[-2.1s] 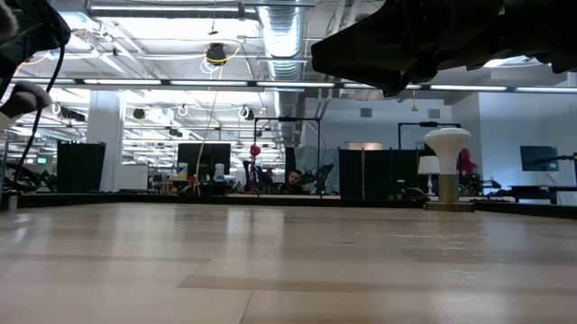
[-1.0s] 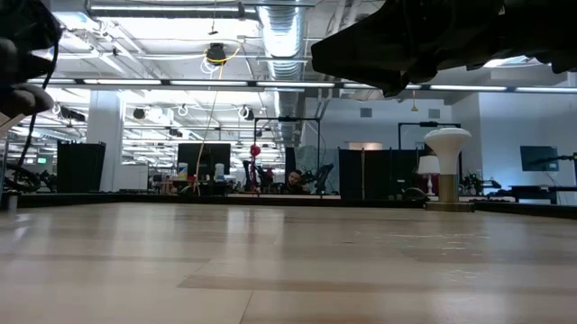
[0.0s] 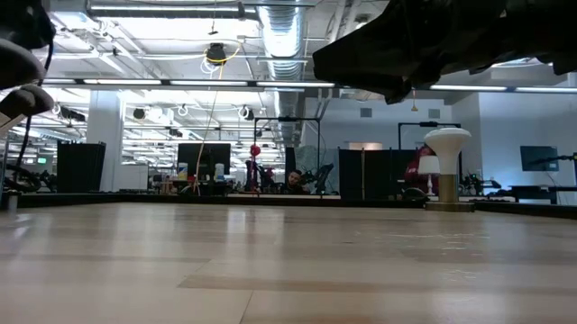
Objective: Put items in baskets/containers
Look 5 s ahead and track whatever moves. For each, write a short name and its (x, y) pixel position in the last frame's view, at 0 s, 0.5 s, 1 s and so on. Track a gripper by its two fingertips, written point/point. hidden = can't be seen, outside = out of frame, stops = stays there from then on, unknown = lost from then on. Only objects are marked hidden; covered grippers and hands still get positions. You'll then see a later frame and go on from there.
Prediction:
robot's left gripper: outside outside outside (181, 16)/(178, 6) (182, 6)/outside (184, 11)/(184, 11) (204, 30)/(203, 30) (167, 16)/(167, 16) (147, 11)/(147, 11) (135, 22)/(135, 22) (127, 25)/(127, 25)
robot's right gripper: (314, 61)/(315, 72) (315, 65)/(315, 76) (315, 64)/(315, 76) (315, 64)/(315, 76) (315, 64)/(315, 75) (304, 43)/(305, 50) (311, 77)/(311, 77) (388, 68)/(388, 69) (424, 75)/(424, 75) (442, 76)/(442, 76) (466, 69)/(466, 69)

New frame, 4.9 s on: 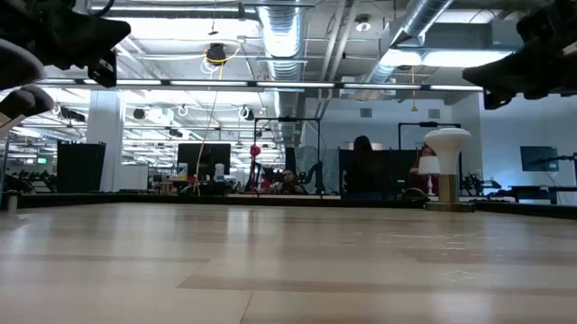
robot's left gripper: (129, 30)/(129, 30) (132, 26)/(131, 26) (145, 41)/(145, 40) (144, 38)/(143, 38) (144, 37)/(143, 37) (143, 36)/(143, 36) stops
robot's right gripper: (462, 72)/(462, 72) (461, 70)/(460, 70) (450, 79)/(450, 79) stops

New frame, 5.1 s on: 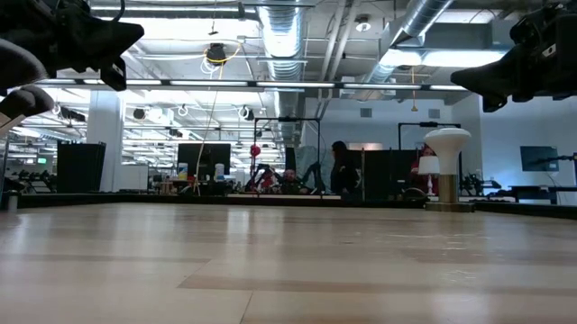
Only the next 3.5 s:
robot's left gripper: (143, 32)/(143, 32) (143, 32)/(143, 32) (151, 53)/(151, 53) (156, 74)/(156, 73) stops

